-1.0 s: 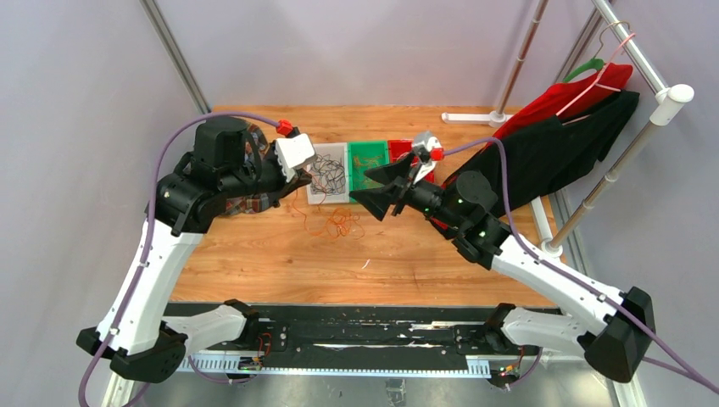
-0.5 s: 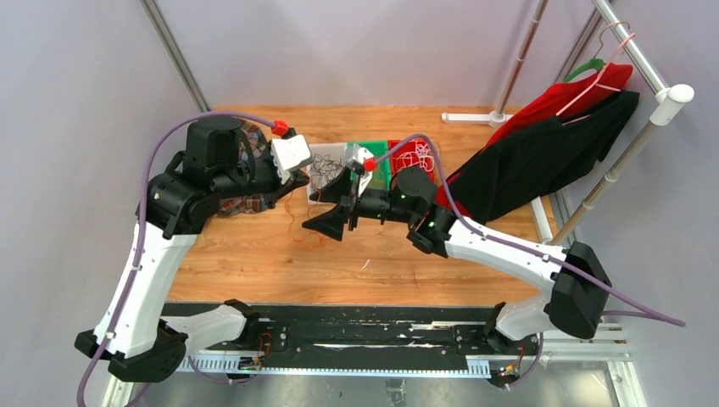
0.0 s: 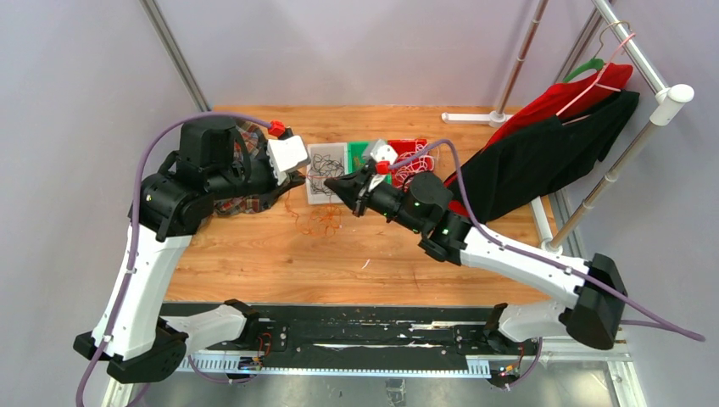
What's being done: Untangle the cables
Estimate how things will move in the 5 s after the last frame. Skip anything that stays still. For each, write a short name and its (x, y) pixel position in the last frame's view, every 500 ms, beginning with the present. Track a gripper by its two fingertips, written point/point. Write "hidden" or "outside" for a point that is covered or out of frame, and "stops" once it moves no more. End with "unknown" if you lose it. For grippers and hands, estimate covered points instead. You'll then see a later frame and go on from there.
orange cable: (320, 217) (350, 197) (357, 179) (377, 151) (397, 117) (375, 95) (365, 82) (371, 78) (364, 94) (378, 76) (372, 101)
robot's left gripper: (305, 181)/(305, 181) (296, 172)/(296, 172) (289, 159)/(289, 159) (293, 146)/(296, 155) (288, 151)/(306, 191) (271, 163)/(295, 198) (262, 164)/(289, 197) (258, 159)/(287, 191) (251, 159)/(281, 190) stops
robot's right gripper: (324, 182)/(325, 181) (359, 164)/(360, 163) (369, 157)/(369, 156) (395, 134)/(396, 134) (396, 88)/(397, 87) (391, 49)/(392, 49) (372, 32)/(372, 32) (379, 13)/(380, 13) (373, 47)/(373, 46) (388, 23)/(388, 23) (380, 56)/(381, 56)

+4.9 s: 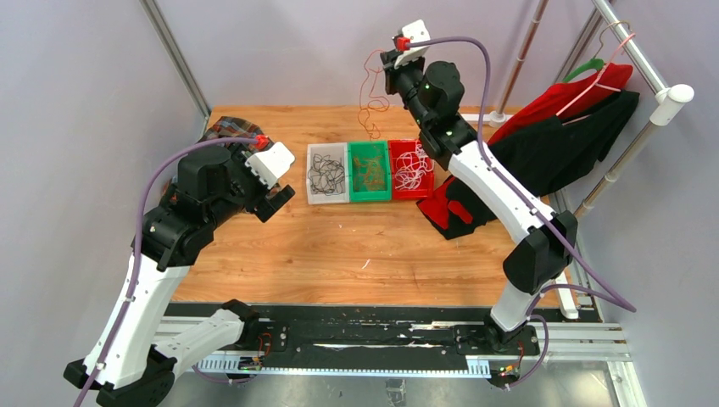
orange cable: (372, 96) (369, 154) (369, 170) (370, 166) (371, 171) stops
red garment: (531, 137) (531, 137) (531, 137) (531, 137) (531, 137) (531, 137) (531, 137) (531, 137) (531, 137) (520, 148) (519, 157)
black garment: (543, 156) (543, 156) (543, 156) (543, 156) (543, 156) (543, 156) (543, 156) (543, 156) (543, 156) (562, 152) (570, 157)
pink hanger: (595, 83) (595, 83) (595, 83) (595, 83) (595, 83) (595, 83) (595, 83) (595, 83) (595, 83) (603, 84) (611, 82)
robot's left gripper: (252, 160)/(282, 190) (247, 154)/(279, 184) (246, 156)/(278, 184) (247, 157)/(279, 185) (249, 157)/(280, 185) (249, 156)/(280, 185) (250, 156)/(280, 186) (249, 158)/(281, 185) (249, 159)/(282, 180) (252, 198)/(281, 206) (258, 193)/(287, 198)
robot's right gripper: (381, 54)/(382, 54) (376, 107)/(377, 107) (383, 148)/(384, 148) (396, 117)/(397, 117) (389, 139)/(390, 139) (374, 116)/(374, 116) (378, 147)/(379, 147) (372, 163)/(377, 161) (373, 147)/(395, 139) (493, 189)/(519, 199) (515, 222)/(539, 235)

